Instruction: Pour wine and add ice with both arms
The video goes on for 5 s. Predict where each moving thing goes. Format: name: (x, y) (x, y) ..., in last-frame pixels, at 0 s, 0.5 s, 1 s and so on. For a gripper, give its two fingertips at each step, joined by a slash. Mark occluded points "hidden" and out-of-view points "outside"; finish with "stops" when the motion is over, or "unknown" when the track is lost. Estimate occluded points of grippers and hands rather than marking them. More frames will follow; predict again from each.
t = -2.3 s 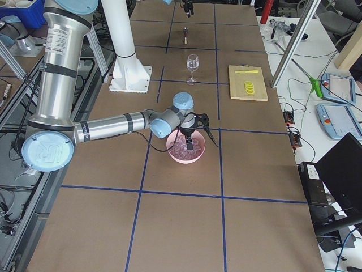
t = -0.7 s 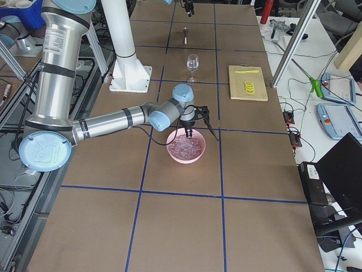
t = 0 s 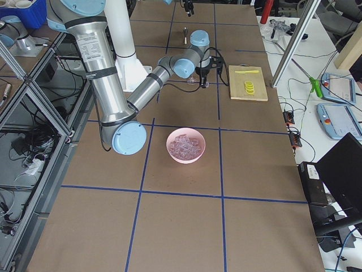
clear ice cube: (206, 85) (202, 74) (198, 63) (194, 52) (193, 60) (193, 66) hidden hidden (193, 66) stops
robot's left gripper: (191, 15)/(188, 17) (192, 15)/(189, 17) (192, 15)/(189, 17) (192, 16)/(189, 18) (192, 16)/(189, 18) (191, 16)/(188, 18) (193, 13)/(189, 16) (199, 6)/(195, 10) outside/(198, 3) outside outside
robot's right gripper: (203, 83)/(203, 86) (197, 58)/(196, 61) (195, 52)/(194, 56) (193, 52)/(191, 55) (193, 48)/(190, 56) (194, 55)/(189, 66) (203, 83)/(201, 97) (218, 120)/(220, 136) (222, 152)/(228, 169) (221, 160)/(228, 178) (220, 160)/(227, 179)

